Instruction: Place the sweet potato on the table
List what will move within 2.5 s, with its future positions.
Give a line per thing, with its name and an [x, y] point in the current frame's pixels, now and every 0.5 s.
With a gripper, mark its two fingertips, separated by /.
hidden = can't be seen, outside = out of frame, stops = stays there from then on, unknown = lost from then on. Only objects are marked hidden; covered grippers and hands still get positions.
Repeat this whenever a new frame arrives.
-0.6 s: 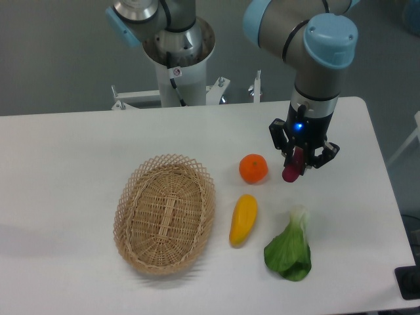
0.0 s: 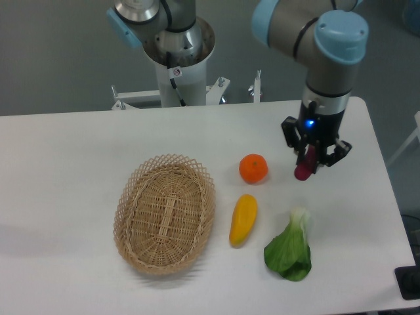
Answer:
purple sweet potato: [306, 161] [321, 162] [318, 163] [308, 163] [300, 164] [296, 165]
gripper: [313, 173]/[297, 165] [334, 163]/[320, 154] [323, 175]/[311, 166] [306, 168]/[295, 159] [315, 170]/[290, 150] [348, 166]/[314, 151]

